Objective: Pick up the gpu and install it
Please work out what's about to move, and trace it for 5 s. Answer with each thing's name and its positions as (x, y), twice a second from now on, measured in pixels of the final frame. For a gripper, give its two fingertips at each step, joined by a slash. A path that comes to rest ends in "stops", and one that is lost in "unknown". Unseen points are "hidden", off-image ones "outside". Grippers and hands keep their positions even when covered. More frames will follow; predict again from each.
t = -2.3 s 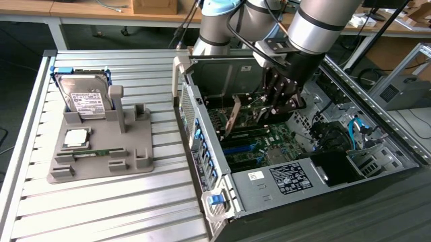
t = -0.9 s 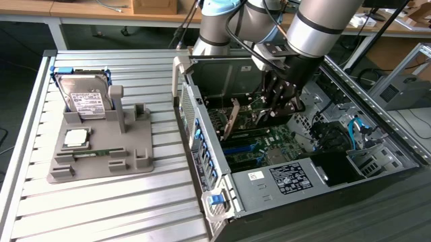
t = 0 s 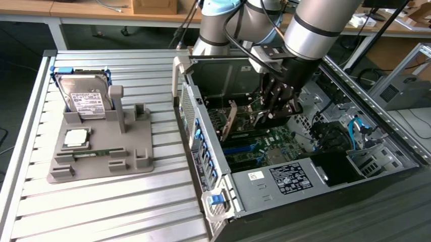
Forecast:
graphics card with metal bracket: (255, 118) (253, 120) (251, 122) (250, 123) (249, 124) (248, 126) (248, 128) (248, 130) (248, 131) stops
gripper: (262, 114)/(266, 120) (259, 116)/(263, 121) (257, 117)/(261, 123) (256, 118)/(259, 124) (255, 119)/(258, 125) (254, 120)/(257, 126) (253, 123)/(257, 129) (253, 124)/(256, 130) (253, 126)/(256, 132) stops

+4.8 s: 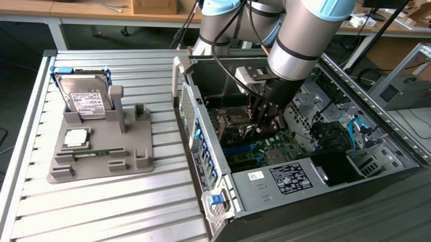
graphics card with metal bracket: (246, 132) (246, 134) (245, 135) (243, 136) (243, 137) stops
gripper: (251, 128)/(254, 134) (250, 129)/(253, 135) (249, 130)/(252, 136) (247, 131)/(250, 137) (245, 132)/(248, 138) (245, 132)/(248, 138) (245, 133)/(247, 139) stops

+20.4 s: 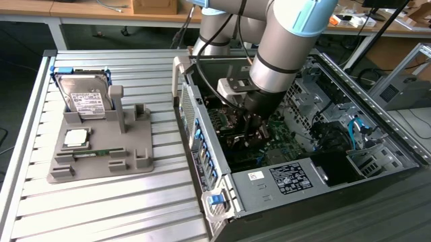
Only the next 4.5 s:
gripper: (237, 133)/(243, 148) (238, 130)/(244, 145) (239, 127)/(246, 142) (241, 123)/(248, 138) (242, 120)/(249, 135) (243, 122)/(248, 131) (245, 125)/(246, 126) stops

